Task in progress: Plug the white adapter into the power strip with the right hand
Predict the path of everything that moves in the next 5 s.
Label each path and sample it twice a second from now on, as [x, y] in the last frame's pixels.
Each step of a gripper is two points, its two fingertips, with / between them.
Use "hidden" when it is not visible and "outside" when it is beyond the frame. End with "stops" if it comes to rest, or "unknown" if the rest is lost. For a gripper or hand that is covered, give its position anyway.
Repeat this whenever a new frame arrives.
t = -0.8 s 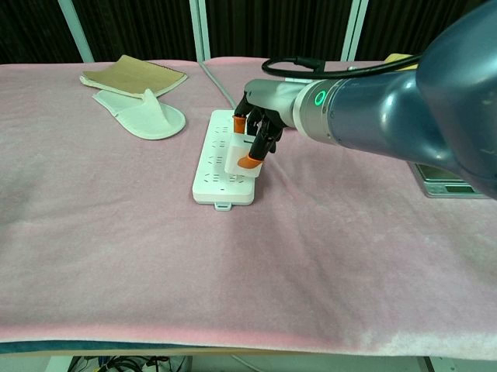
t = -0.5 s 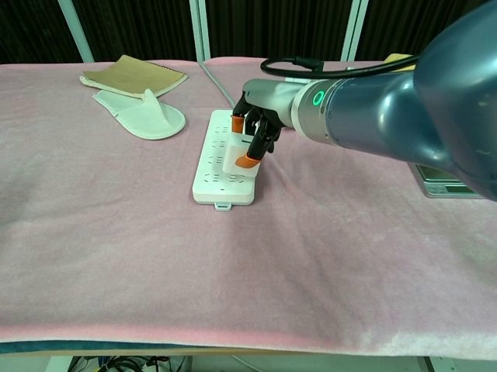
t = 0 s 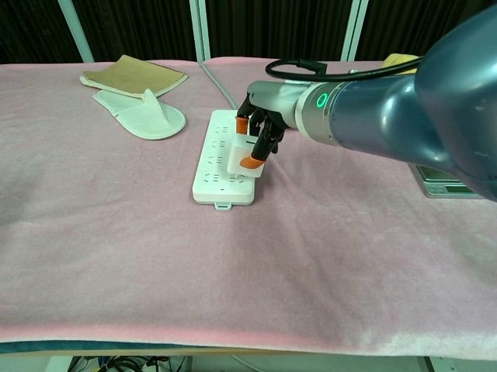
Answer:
white adapter: [246, 156] [248, 159] [246, 160] [244, 161] [238, 163] [238, 164] [237, 165] [231, 165] [229, 167] stops
white power strip: [227, 157] [227, 157] [226, 157] [226, 157] [224, 158] [224, 158] [222, 158] [218, 159] [216, 160] stops
orange-tipped gripper: [241, 143]/[241, 164] [242, 146]/[242, 166] [239, 148]/[241, 168] [236, 149]/[238, 169] [230, 152]/[233, 172] [228, 154]/[232, 174] [226, 157]/[231, 177] [219, 160]/[225, 181] [216, 164]/[223, 185] [212, 167]/[220, 189] [214, 169]/[222, 190]

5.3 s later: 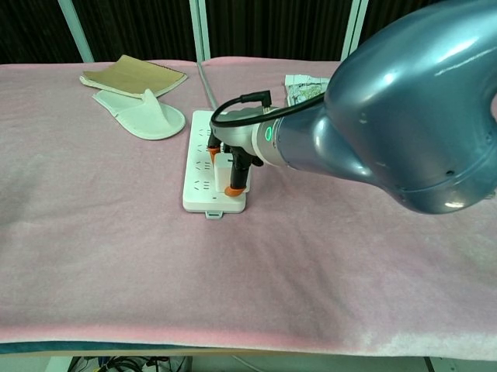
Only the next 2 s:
white adapter: [232, 172] [233, 169] [233, 164] [238, 162] [238, 162]
orange-tipped gripper: [217, 170]/[225, 191] [220, 158]/[228, 178] [236, 132]/[246, 151] [320, 70]/[336, 106] [441, 27]/[471, 112]

